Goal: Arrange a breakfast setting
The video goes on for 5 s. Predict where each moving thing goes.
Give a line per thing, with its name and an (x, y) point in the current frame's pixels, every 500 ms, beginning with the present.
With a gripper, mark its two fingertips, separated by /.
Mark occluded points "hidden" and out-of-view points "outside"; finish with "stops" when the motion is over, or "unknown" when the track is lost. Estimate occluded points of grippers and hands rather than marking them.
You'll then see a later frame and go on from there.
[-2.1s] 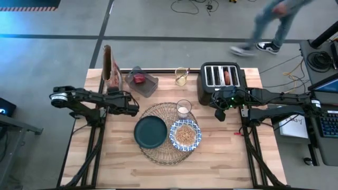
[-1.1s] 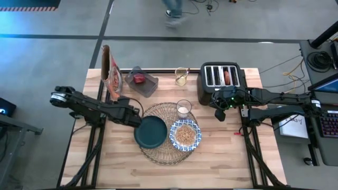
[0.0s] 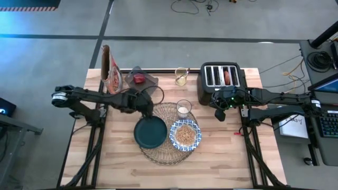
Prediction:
translucent gray plastic container: (142, 82) (142, 82) (142, 82) (143, 82) (146, 83) (148, 86) (146, 100) (133, 118) (125, 142) (132, 159) (137, 162)
robot's left gripper: (143, 98)/(147, 103) (147, 93)/(149, 99) (147, 90)/(149, 96) (147, 93)/(148, 95) (150, 96)/(150, 96) (151, 103)/(151, 103) (149, 120)/(149, 120) (140, 137)/(140, 137) (132, 161)/(132, 161) (138, 182)/(138, 182) (144, 185)/(144, 185)

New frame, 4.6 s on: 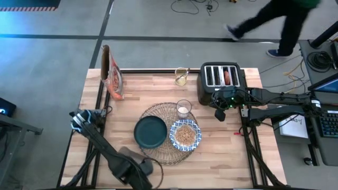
translucent gray plastic container: (134, 162) (138, 161) (141, 161) (142, 162) (142, 164) stops
robot's left gripper: (141, 185)/(141, 185) (145, 185)/(145, 185) (147, 187)/(147, 187) (148, 185)/(149, 189) (146, 176)/(147, 181) (137, 156)/(138, 161) (120, 131)/(122, 134) (120, 129)/(121, 132) (121, 126)/(121, 129) (120, 120)/(121, 122) (122, 124)/(122, 125)
robot's right gripper: (209, 106)/(209, 106) (209, 106)/(209, 106) (209, 106)/(209, 106) (209, 106)/(209, 106) (209, 106)/(209, 106) (209, 106)/(209, 106) (209, 106)/(209, 106) (209, 105)/(209, 104) (205, 105)/(205, 105) (198, 112)/(198, 112) (199, 113)/(199, 113)

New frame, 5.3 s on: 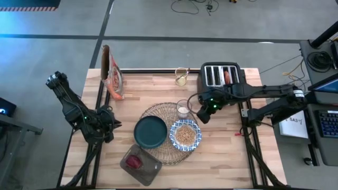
robot's left gripper: (122, 124)/(122, 125) (121, 125)/(121, 127) (120, 127)/(120, 128) (120, 127)/(121, 128) (120, 127)/(121, 128) (120, 127)/(121, 128) (121, 127)/(121, 128) (121, 127)/(121, 128) (120, 136)/(119, 137) (124, 139)/(124, 140) (125, 148)/(125, 150)
robot's right gripper: (198, 115)/(198, 114) (190, 128)/(191, 127) (185, 141)/(186, 139) (182, 152)/(182, 147) (180, 165)/(178, 161) (174, 171)/(170, 166) (170, 167)/(167, 163) (164, 170)/(161, 167) (165, 172)/(161, 168) (175, 166)/(172, 163) (184, 155)/(181, 150)

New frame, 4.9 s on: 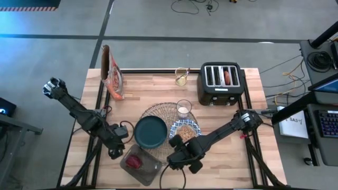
translucent gray plastic container: (141, 165) (143, 166) (144, 168) (144, 168) (144, 168) (144, 168) (144, 168) (144, 168) (145, 169) (145, 171) (146, 172)
red apple: (134, 162) (135, 163) (137, 165) hidden hidden hidden hidden hidden (139, 165) stops
robot's left gripper: (124, 148)/(125, 149) (127, 150)/(127, 151) (129, 152)/(129, 153) (141, 153)/(141, 154) (145, 152)/(146, 153) (142, 157)/(143, 158) (136, 148)/(139, 152) (132, 149)/(135, 152) (134, 151)/(136, 153) (138, 154)/(138, 154) (140, 155)/(140, 155)
robot's right gripper: (183, 156)/(180, 152) (192, 151)/(191, 147) (196, 153)/(194, 149) (196, 154)/(195, 150) (202, 149)/(202, 145) (206, 147)/(205, 143) (205, 147)/(205, 143) (205, 147)/(204, 144) (200, 151)/(200, 147) (197, 153)/(196, 149) (194, 155)/(194, 151)

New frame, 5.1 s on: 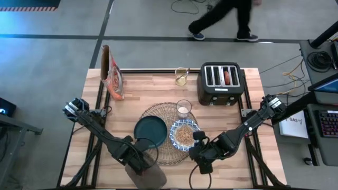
translucent gray plastic container: (146, 172) (151, 166) (158, 162) (162, 159) (166, 159) (172, 159) (171, 162) (170, 164) (171, 167) (172, 163) (173, 159)
red apple: (139, 166) (144, 161) (151, 157) (155, 155) (160, 155) (166, 154) (167, 157) (166, 159) (168, 161) (168, 158) (167, 154)
robot's left gripper: (141, 155)/(141, 155) (148, 145)/(148, 145) (159, 139)/(159, 139) (162, 137)/(162, 137) (167, 138)/(167, 138) (173, 137)/(173, 137) (176, 141)/(176, 141) (175, 143)/(175, 143) (178, 145)/(178, 145) (176, 145)/(176, 145) (174, 143)/(174, 143)
robot's right gripper: (193, 156)/(192, 152) (194, 161)/(193, 157) (195, 163)/(195, 159) (194, 169)/(192, 163) (188, 168)/(186, 163) (189, 169)/(187, 165) (188, 170)/(185, 166) (185, 171)/(182, 167) (185, 173)/(181, 169) (186, 175)/(182, 171) (189, 172)/(186, 168)

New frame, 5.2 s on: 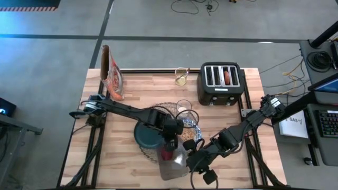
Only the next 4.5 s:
translucent gray plastic container: (173, 157) (176, 147) (180, 145) (182, 146) (183, 147) (182, 150) (181, 152) (181, 153) (179, 155) (178, 155)
red apple: (167, 153) (169, 145) (175, 147) (179, 152) (182, 156) (182, 159) (179, 161) (179, 163) (176, 164) (174, 165)
robot's left gripper: (174, 137)/(174, 137) (181, 127)/(181, 127) (181, 124)/(181, 124) (185, 126)/(185, 126) (187, 127)/(187, 127) (185, 129)/(185, 129) (186, 131)/(186, 131) (185, 133)/(185, 133) (185, 135)/(185, 135) (183, 135)/(183, 135)
robot's right gripper: (190, 171)/(187, 167) (192, 170)/(190, 166) (202, 165)/(199, 161) (201, 167)/(198, 163) (202, 167)/(199, 164) (200, 166)/(196, 163) (201, 165)/(197, 162) (198, 164)/(195, 162) (197, 165)/(193, 164) (196, 166)/(193, 165)

